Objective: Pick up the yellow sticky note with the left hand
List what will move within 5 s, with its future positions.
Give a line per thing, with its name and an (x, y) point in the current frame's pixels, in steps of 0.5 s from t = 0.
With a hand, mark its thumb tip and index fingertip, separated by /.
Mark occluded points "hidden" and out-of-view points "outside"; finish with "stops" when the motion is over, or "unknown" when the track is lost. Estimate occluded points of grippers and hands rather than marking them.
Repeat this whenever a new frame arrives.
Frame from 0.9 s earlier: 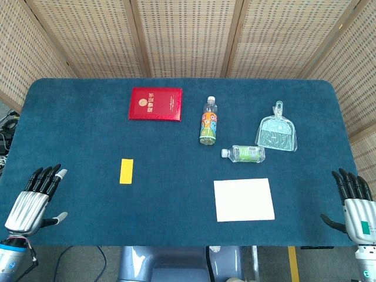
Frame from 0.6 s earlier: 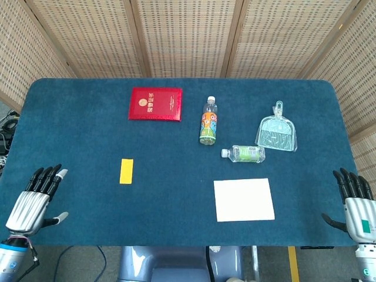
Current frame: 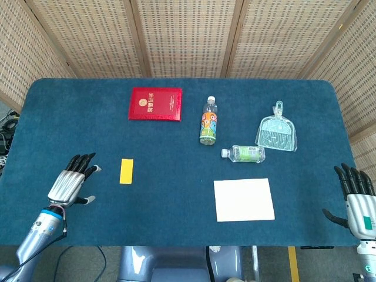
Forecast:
left robot hand: (94, 198)/(100, 169) (115, 187)/(117, 169) (120, 186)/(122, 170) (125, 186)/(127, 170) (124, 175)/(126, 160) (124, 181)/(126, 167) (125, 187)/(127, 173) (126, 185)/(127, 172) (125, 181)/(126, 171) (125, 179)/(125, 172) (125, 177)/(124, 174)
right robot hand: (323, 210)/(335, 167) (318, 209)/(329, 167) stops

